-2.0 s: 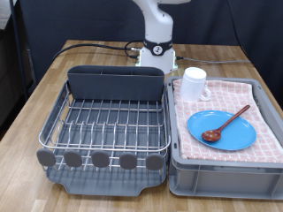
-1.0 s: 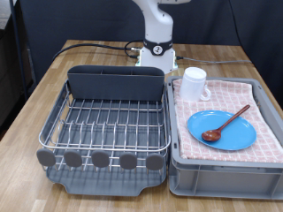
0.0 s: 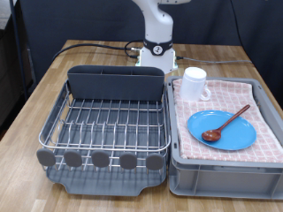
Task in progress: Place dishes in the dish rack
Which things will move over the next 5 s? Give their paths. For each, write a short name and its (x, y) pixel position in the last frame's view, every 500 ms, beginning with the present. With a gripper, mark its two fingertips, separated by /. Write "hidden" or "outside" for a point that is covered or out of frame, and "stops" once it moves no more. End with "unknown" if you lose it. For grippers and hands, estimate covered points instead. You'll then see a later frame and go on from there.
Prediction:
brown wooden spoon: (225, 125) (225, 125) (225, 125) (225, 125) (225, 125) (225, 125) (225, 125) (225, 125) (225, 125) (228, 122) (228, 109)
gripper: outside/(259, 0) (224, 25)/(260, 28) (222, 50)/(255, 57) (225, 65)/(257, 74) (235, 85)/(266, 94) (231, 98)/(261, 108) (221, 111)/(250, 121) (216, 114)/(243, 126) (223, 117)/(237, 123) (229, 120)/(232, 121) (234, 108)/(237, 109)

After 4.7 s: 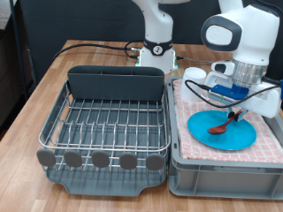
brown wooden spoon: (229, 121) (228, 101) (224, 81) (213, 68) (195, 57) (175, 48) (158, 38) (156, 40) (156, 45) (155, 51) (149, 54)
gripper: (232, 118)/(234, 119) (235, 98)/(238, 99) (230, 76)/(233, 77) (218, 59)/(221, 60) (204, 55)/(205, 57) (184, 47)/(184, 48) (164, 39)/(165, 40) (164, 39)/(164, 40) (166, 46)/(167, 47) (163, 49)/(163, 51) (157, 51)/(157, 52)

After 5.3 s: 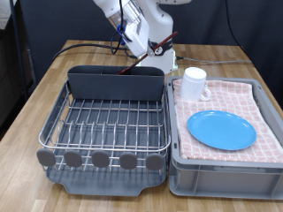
brown wooden spoon: (145, 56) (140, 61) (138, 64) (130, 73) (129, 76) stops
gripper: (153, 53)/(153, 54) (149, 57)/(149, 59) (147, 60)/(147, 62) (145, 62)/(144, 65) (140, 59)/(140, 70) (142, 49)/(141, 61) (153, 34)/(156, 45) (172, 30)/(181, 39) (193, 28)/(208, 39) (212, 29)/(231, 40) (212, 33)/(232, 44)

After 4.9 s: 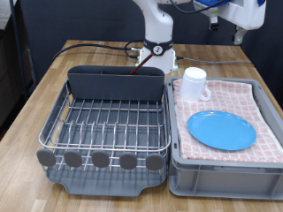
gripper: (214, 31)/(233, 42) (207, 49)/(229, 56) (201, 61)/(225, 66) (198, 72)/(222, 78) (196, 85)/(220, 91) (195, 95)/(219, 100) (194, 103)/(218, 107) (194, 107)/(217, 111) (193, 111)/(216, 115) (196, 116)/(219, 119) (198, 119)/(223, 123)

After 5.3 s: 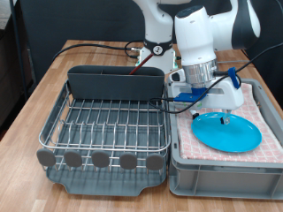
blue plate: (226, 132) (235, 136) (239, 137) (237, 135) (227, 121) (215, 100) (211, 83) (200, 72) (170, 66) (138, 60) (123, 60)
gripper: (199, 120)/(223, 123) (205, 121)/(217, 122) (211, 121)/(213, 121) (211, 117)/(213, 118) (207, 97)/(207, 97) (199, 72)/(200, 72) (198, 54)/(198, 54) (193, 43)/(193, 44) (158, 36)/(159, 36) (117, 30)/(118, 31) (108, 31)/(109, 32)

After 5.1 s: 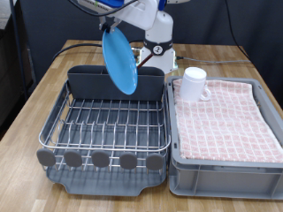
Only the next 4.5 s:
blue plate: (120, 61) (108, 67) (97, 74) (86, 81) (85, 92) (83, 104) (82, 113) (79, 113) stops
gripper: (105, 32)/(105, 32) (87, 46)/(88, 46) (74, 48)/(75, 48) (71, 53)/(71, 54) (70, 65)/(71, 65) (73, 80)/(73, 80) (72, 89)/(73, 89) (62, 78)/(76, 84) (61, 52)/(95, 62) (75, 20)/(113, 26)

